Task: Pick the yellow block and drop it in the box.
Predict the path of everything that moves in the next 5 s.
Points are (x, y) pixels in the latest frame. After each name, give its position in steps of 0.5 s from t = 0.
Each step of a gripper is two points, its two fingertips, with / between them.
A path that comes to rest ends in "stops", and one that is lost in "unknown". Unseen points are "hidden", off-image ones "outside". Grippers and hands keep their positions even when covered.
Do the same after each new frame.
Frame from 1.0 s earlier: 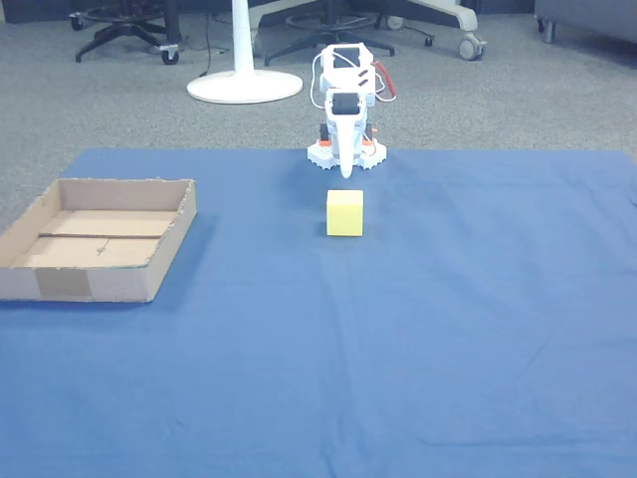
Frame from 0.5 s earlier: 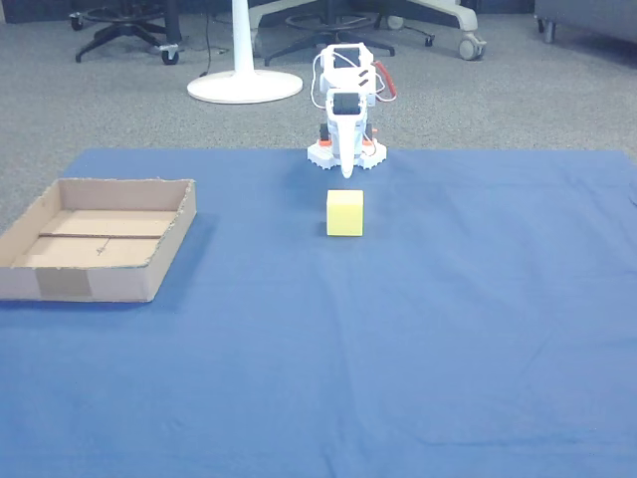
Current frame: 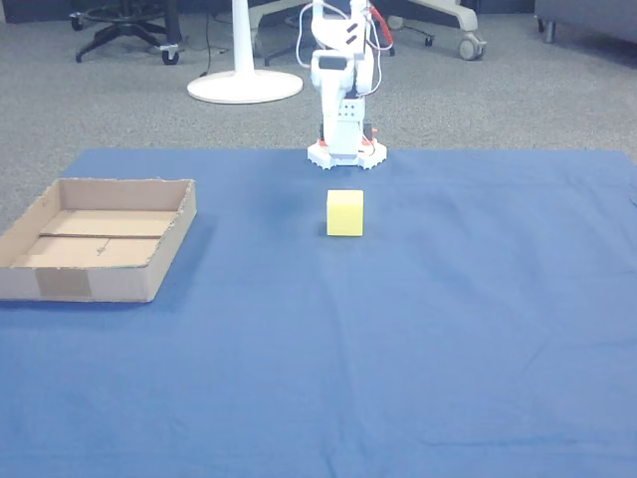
yellow block: (344, 213) (344, 213) (346, 207) (261, 89) (154, 151) (69, 243) stops
white robot gripper: (329, 142)/(331, 146) (331, 187)/(334, 180) (342, 216)/(344, 202) (243, 92)/(263, 103) (151, 127)/(174, 147) (121, 187)/(140, 206) (304, 149)/(308, 155) (344, 169)/(345, 167) (345, 176)/(345, 172) stops

